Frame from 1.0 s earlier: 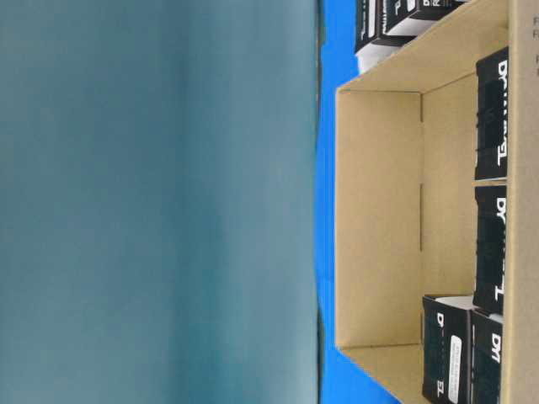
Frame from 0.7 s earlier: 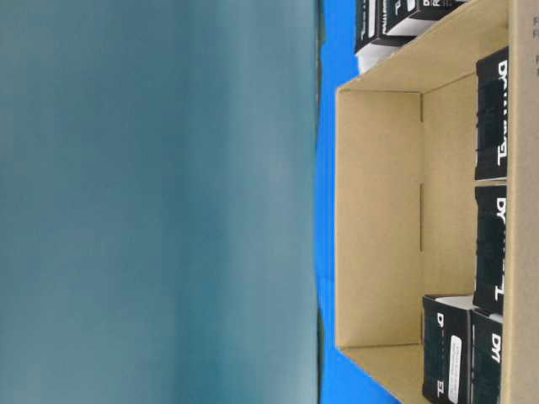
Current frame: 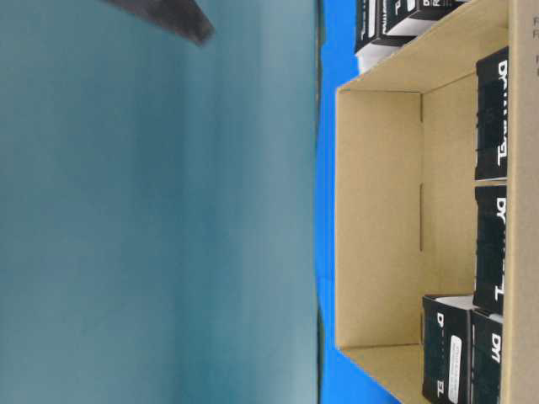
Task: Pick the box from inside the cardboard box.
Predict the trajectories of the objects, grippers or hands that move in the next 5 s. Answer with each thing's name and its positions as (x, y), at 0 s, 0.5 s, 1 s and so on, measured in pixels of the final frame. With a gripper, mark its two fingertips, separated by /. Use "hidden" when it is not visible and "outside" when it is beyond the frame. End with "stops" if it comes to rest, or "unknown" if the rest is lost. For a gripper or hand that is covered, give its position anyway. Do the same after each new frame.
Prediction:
small black and white Dynamixel box: (466, 350) (466, 350) (466, 350) (466, 350) (466, 350) (465, 350) (464, 349) (457, 346) (445, 338) (438, 333) (436, 331)
black robot gripper: (208, 37)/(205, 34) (272, 144)/(268, 141) (330, 251)/(326, 248) (365, 307)/(346, 289) (407, 343)/(367, 312) (434, 354)/(391, 321) (456, 360)/(416, 328) (465, 357)/(428, 328) (456, 343)/(421, 320) (458, 339)/(425, 317) (470, 343)/(443, 321)

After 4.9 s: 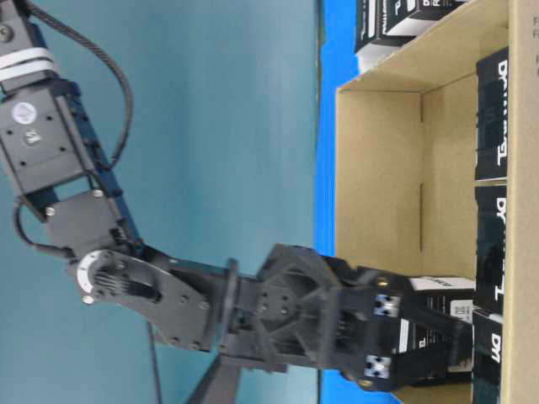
small black and white Dynamixel box: (435, 331) (436, 331) (398, 327) (307, 176) (216, 24) hidden hidden hidden hidden hidden hidden
black robot gripper: (470, 343)/(442, 321) (471, 345)/(448, 324) (435, 338)/(413, 317) outside outside outside outside outside outside outside outside

